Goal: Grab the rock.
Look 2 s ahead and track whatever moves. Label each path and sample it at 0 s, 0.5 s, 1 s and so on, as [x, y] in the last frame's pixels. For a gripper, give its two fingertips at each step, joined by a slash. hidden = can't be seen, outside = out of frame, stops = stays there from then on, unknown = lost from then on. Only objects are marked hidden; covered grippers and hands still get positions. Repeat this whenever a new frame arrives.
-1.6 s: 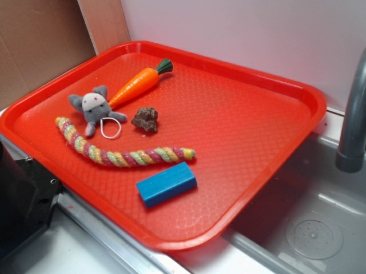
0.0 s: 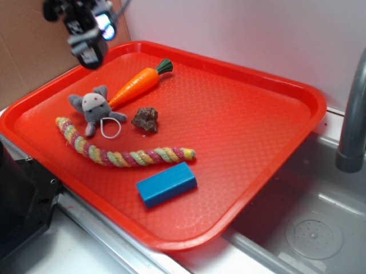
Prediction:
robot's right gripper: [108, 34]/[101, 55] [137, 61]/[121, 85] [149, 95]/[132, 119] [157, 117]/[145, 138] [147, 109]/[140, 127]

